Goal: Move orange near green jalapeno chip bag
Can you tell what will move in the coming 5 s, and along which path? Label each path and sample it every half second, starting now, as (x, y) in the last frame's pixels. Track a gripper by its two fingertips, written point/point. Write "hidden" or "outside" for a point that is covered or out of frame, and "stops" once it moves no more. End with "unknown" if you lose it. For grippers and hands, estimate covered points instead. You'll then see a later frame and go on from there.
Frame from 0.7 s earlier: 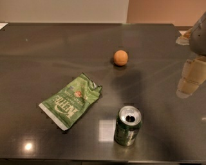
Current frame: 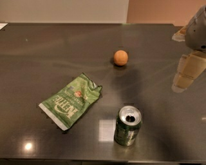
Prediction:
orange: (121, 58) (121, 58) (121, 58) (121, 58) (121, 58) (121, 58) (121, 58) (121, 58) (120, 59) (118, 60) (112, 62)
robot gripper: (177, 89)/(174, 38) (162, 79)/(162, 33) (148, 69)/(149, 29) (136, 66)/(139, 31) (128, 65)/(133, 34) (125, 66)/(129, 39) (121, 67)/(126, 44) (120, 67)/(124, 46) (120, 65)/(122, 50) (119, 64)/(119, 54) (113, 66)/(113, 55)

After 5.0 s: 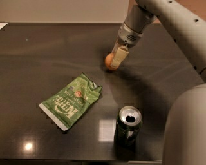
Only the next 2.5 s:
orange: (112, 62) (105, 67) (102, 71) (101, 75) stops
robot gripper: (113, 66)/(113, 55) (108, 72)/(105, 59) (105, 76)/(102, 62) (104, 80)/(100, 65) (104, 83)/(99, 63) (105, 85)/(98, 61)

